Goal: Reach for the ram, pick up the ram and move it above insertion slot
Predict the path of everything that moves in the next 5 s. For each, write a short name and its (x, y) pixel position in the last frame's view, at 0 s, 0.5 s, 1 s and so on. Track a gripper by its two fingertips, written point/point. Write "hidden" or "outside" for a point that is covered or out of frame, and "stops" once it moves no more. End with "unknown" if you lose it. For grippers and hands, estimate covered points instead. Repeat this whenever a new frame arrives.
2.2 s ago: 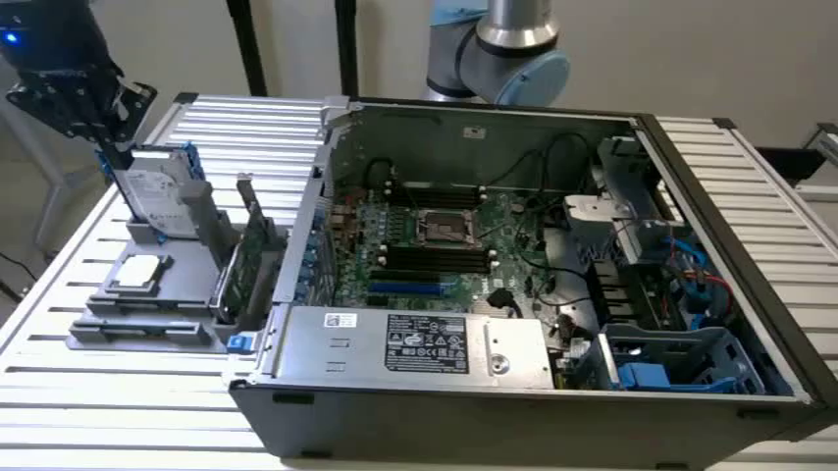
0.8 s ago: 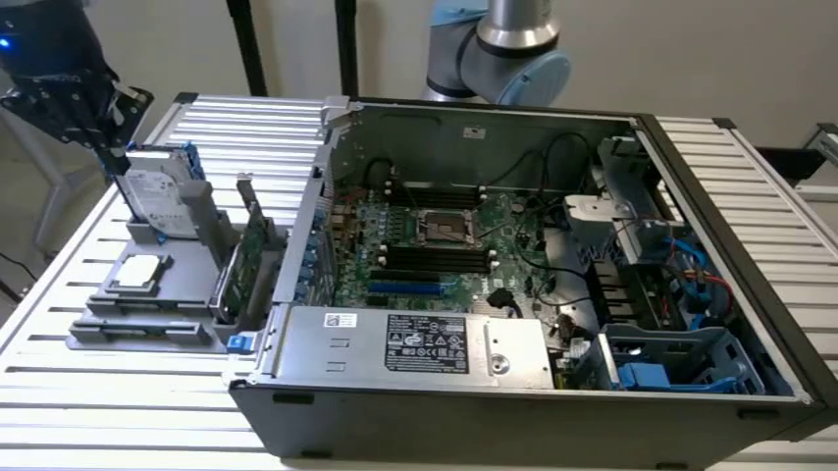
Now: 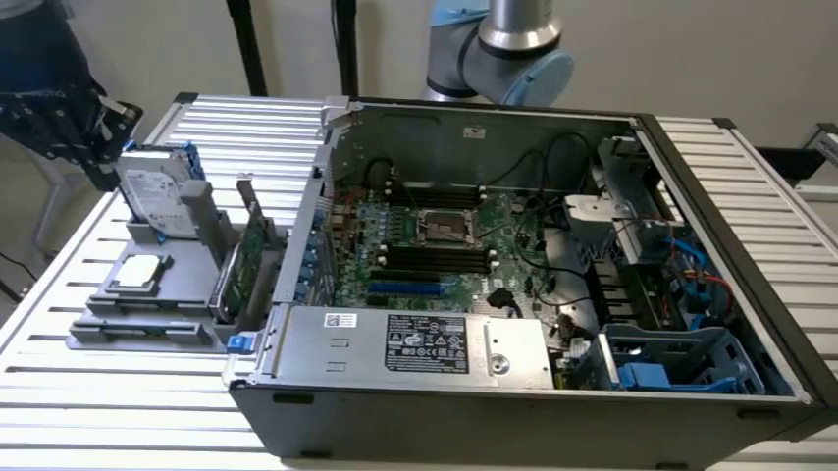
gripper: (112, 186)/(111, 186) (108, 195)/(107, 195) (105, 204)/(104, 204) (102, 216)/(101, 216) (99, 232)/(98, 232) (99, 238)/(98, 238) stops

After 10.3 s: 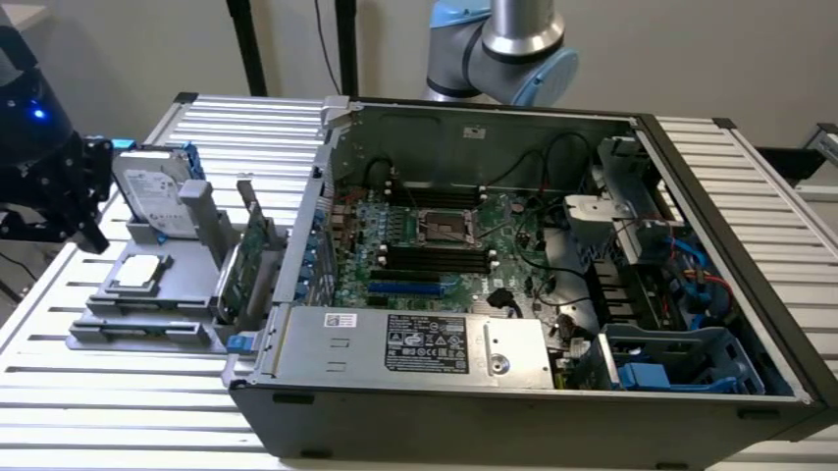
gripper: (101, 252)/(100, 253) (102, 255)/(102, 255) (103, 257)/(103, 258) (105, 260)/(105, 260) (106, 258)/(104, 264) (110, 256)/(102, 277) (113, 262)/(103, 288) (116, 270)/(105, 297) (118, 279)/(107, 306) (120, 287)/(109, 315) (123, 293)/(112, 320)

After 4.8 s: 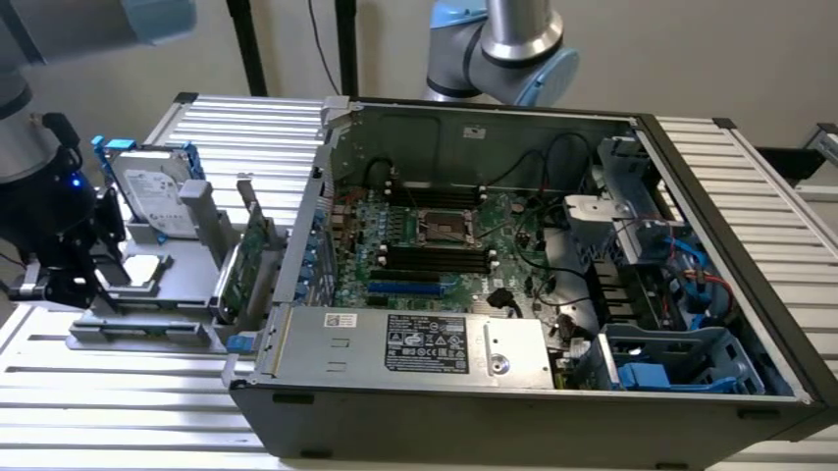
gripper: (122, 291)/(111, 318) (125, 296)/(114, 323) (128, 301)/(118, 328) (132, 306)/(121, 333) (135, 311)/(125, 338) (138, 316)/(129, 342) (144, 320)/(135, 347) (146, 324)/(137, 349) (144, 333)/(141, 342) stops

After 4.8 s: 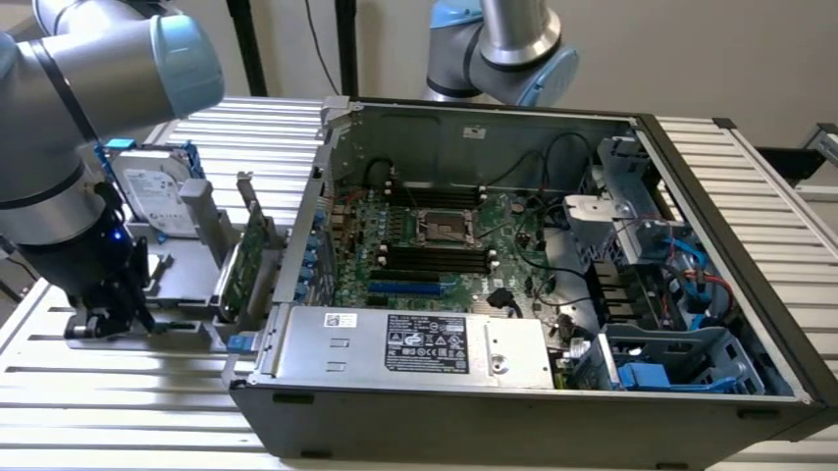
green RAM stick: (139, 328) (132, 320) (125, 311) (118, 302) (116, 290) (115, 277) (114, 263) (115, 249) (117, 236) (117, 224) (127, 216)
gripper: (142, 335)/(141, 337) (139, 330)/(138, 333) (132, 320)/(131, 322) (125, 307)/(124, 310) (120, 294)/(119, 297) (123, 279)/(122, 282) (130, 264)/(128, 267) (137, 247)/(136, 250) (142, 233)/(141, 236) (145, 221)/(144, 224) (149, 209)/(148, 212)

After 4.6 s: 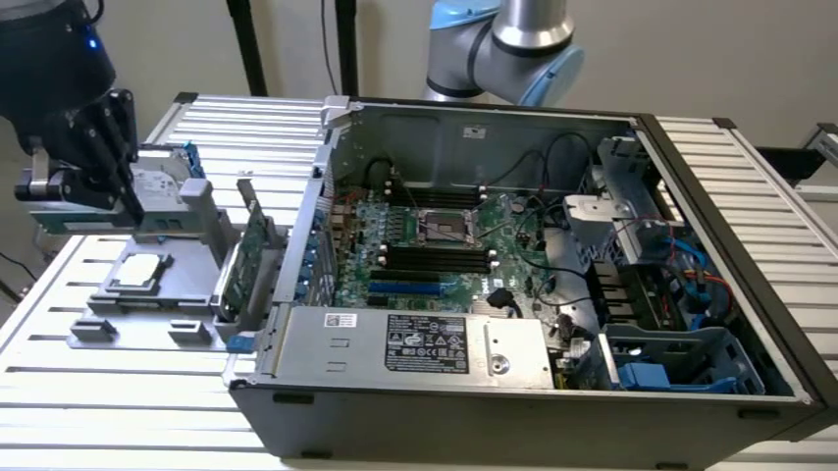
green RAM stick: (117, 221) (130, 214) (143, 207) (157, 200) (173, 195) (192, 191) (211, 188) (236, 186) (262, 184) (288, 183) (314, 181)
gripper: (145, 219)/(144, 221) (152, 208)/(151, 211) (168, 202)/(168, 205) (185, 196)/(185, 199) (202, 191)/(202, 194) (220, 186)/(219, 189) (245, 183)/(245, 186) (272, 180)/(272, 183) (298, 178)/(298, 181) (325, 177)/(325, 180) (352, 177)/(352, 180)

